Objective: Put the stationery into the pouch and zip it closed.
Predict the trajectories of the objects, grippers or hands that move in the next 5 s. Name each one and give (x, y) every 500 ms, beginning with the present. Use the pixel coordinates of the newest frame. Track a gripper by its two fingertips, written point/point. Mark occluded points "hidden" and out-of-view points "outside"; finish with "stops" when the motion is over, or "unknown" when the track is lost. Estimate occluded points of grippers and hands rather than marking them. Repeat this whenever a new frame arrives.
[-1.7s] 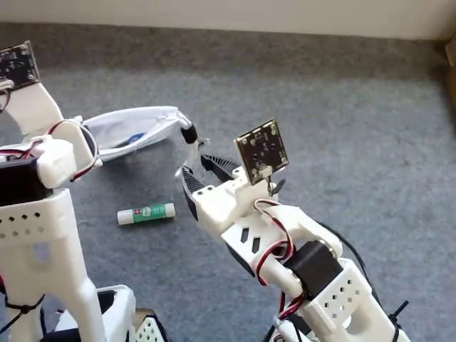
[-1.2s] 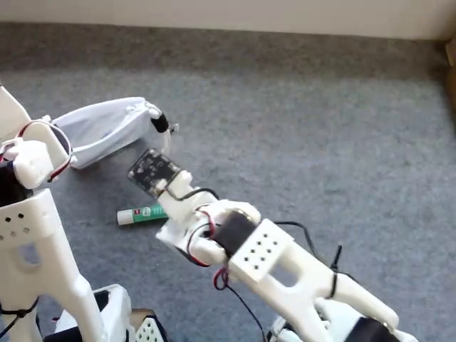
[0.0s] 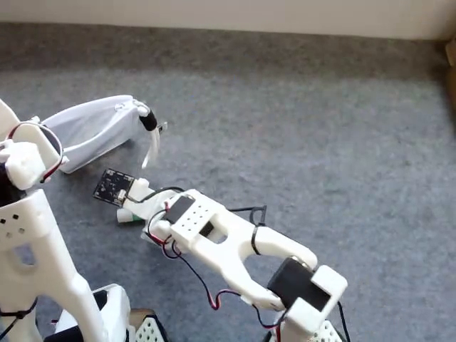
translucent white zipper pouch: (88, 135) (88, 135) (88, 135) (88, 135) (88, 135) (88, 135) (88, 135) (88, 135) (103, 134) (133, 136) (151, 143)
green and white glue stick: (146, 213) (157, 216) (168, 219) (175, 221) hidden hidden hidden hidden hidden hidden hidden
left gripper: (42, 152)/(47, 157) (42, 152)/(47, 157) (42, 152)/(47, 157) (42, 152)/(47, 157) (42, 152)/(47, 157) (42, 152)/(47, 157) (42, 152)/(47, 157) (42, 152)/(47, 157) (58, 149)/(62, 154) (88, 145)/(92, 150) (103, 145)/(107, 151)
right gripper: (153, 223)/(161, 202) (162, 224)/(169, 206) (170, 225)/(177, 209) (180, 224)/(187, 211) (190, 221)/(199, 209) (188, 218)/(198, 206) (182, 219)/(191, 207) (178, 217)/(187, 205) (176, 207)/(185, 195) (175, 195)/(185, 183) (175, 190)/(187, 177)

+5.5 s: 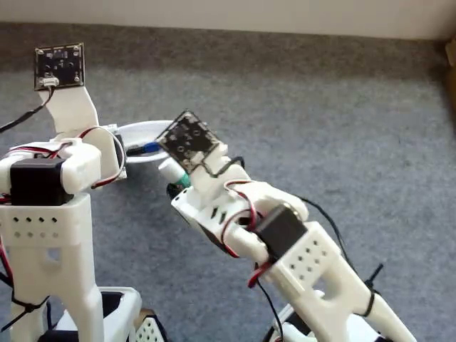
green and white glue stick: (182, 180) (185, 145) (184, 138) (169, 122) (156, 115) (157, 125) (146, 136) (131, 150) stops
right gripper: (169, 187)/(187, 173) (168, 141)/(192, 136) (173, 128)/(199, 127) (160, 108)/(184, 107) (146, 102)/(170, 101) (147, 113)/(169, 111) (149, 118)/(173, 110) (166, 128)/(191, 114) (191, 142)/(217, 129) (203, 153)/(230, 140) (205, 164)/(231, 150)

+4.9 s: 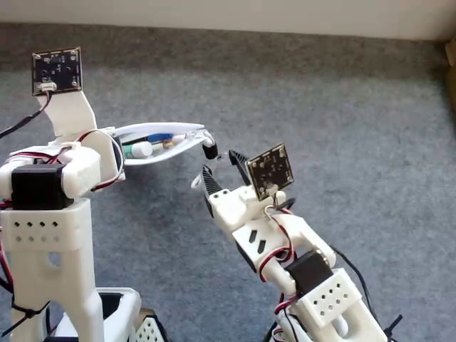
right gripper: (204, 165)/(230, 150) (208, 161)/(234, 149) (203, 155)/(228, 142) (197, 151)/(222, 138) (197, 148)/(214, 139) (197, 148)/(207, 143) (195, 146)/(210, 136) (194, 144)/(211, 132) (196, 145)/(210, 134) (199, 152)/(211, 143) (202, 160)/(212, 151)

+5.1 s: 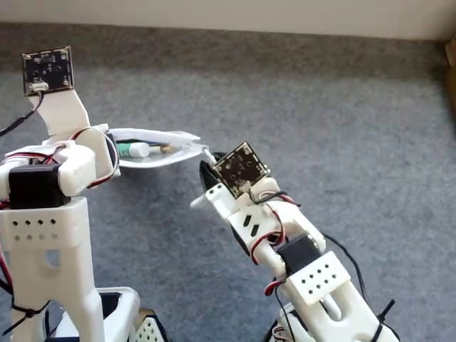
translucent white zipper pouch: (142, 148) (154, 149) (170, 148) (209, 147) (245, 153) (244, 150) (243, 147) (243, 145) (244, 145) (246, 147) (249, 150)
green and white glue stick: (127, 150) (133, 143) hidden hidden (243, 133) (243, 131) (244, 129) (243, 127) (243, 127) (244, 130) (246, 134)
left gripper: (97, 145)/(100, 150) (113, 144)/(116, 149) (148, 143)/(159, 149) (189, 128)/(228, 145) (198, 124)/(241, 157) (171, 123)/(218, 153) (155, 146)/(201, 179) (164, 169)/(206, 204) (182, 180)/(220, 216) (197, 183)/(231, 221) (205, 186)/(237, 225)
right gripper: (202, 161)/(212, 153) (198, 193)/(207, 183) (205, 204)/(214, 194) (208, 213)/(220, 202) (209, 216)/(222, 204) (212, 213)/(225, 202) (219, 208)/(232, 197) (229, 205)/(242, 194) (235, 202)/(249, 192) (238, 203)/(253, 194) (245, 200)/(261, 192)

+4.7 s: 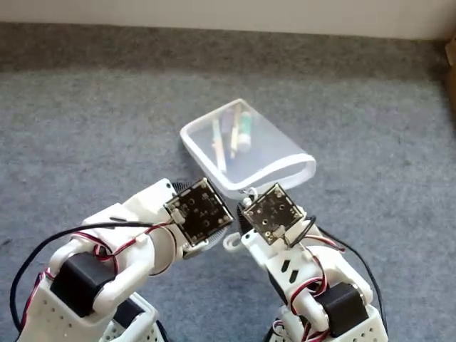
translucent white zipper pouch: (247, 149) (251, 151) (255, 153) (252, 160) (250, 170) (251, 173) (250, 173) (250, 171) (248, 172) (247, 174) (244, 170)
green and white glue stick: (244, 132) (247, 135) (249, 140) (247, 144) (245, 153) (245, 157) (245, 158) (244, 157) (242, 160) stops
left gripper: (202, 184)/(234, 222) (207, 187)/(239, 226) (221, 183)/(249, 222) (229, 179)/(252, 218) (231, 182)/(248, 221) (232, 183)/(246, 221) (231, 183)/(245, 218) (230, 182)/(242, 212) (225, 182)/(243, 210) (223, 184)/(243, 212) (227, 188)/(236, 208)
right gripper: (239, 203)/(254, 195) (249, 197)/(265, 189) (253, 196)/(271, 189) (245, 207)/(262, 198) (239, 220)/(258, 209) (238, 223)/(259, 212) stops

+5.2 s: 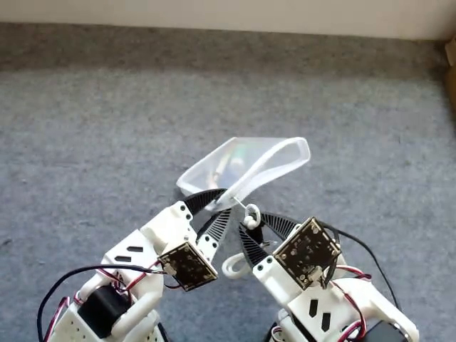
translucent white zipper pouch: (242, 167) (241, 170) (240, 168) (238, 166) (235, 165) stops
green and white glue stick: (238, 158) (237, 160) (236, 159) (234, 158) (230, 159) (227, 159) stops
left gripper: (229, 190)/(232, 205) (228, 192)/(231, 208) (225, 190)/(229, 205) (223, 188)/(227, 204) (219, 186)/(224, 202) (215, 185)/(220, 201) (213, 185)/(219, 201) (213, 185)/(219, 201) (214, 185)/(219, 201) stops
right gripper: (239, 224)/(260, 212) (248, 215)/(265, 205) (253, 198)/(269, 189) (257, 193)/(273, 184) (252, 197)/(271, 184) (246, 201)/(269, 184) (236, 204)/(256, 187) (222, 207)/(237, 193) (231, 199)/(245, 188) (242, 193)/(256, 180) (255, 187)/(272, 171)

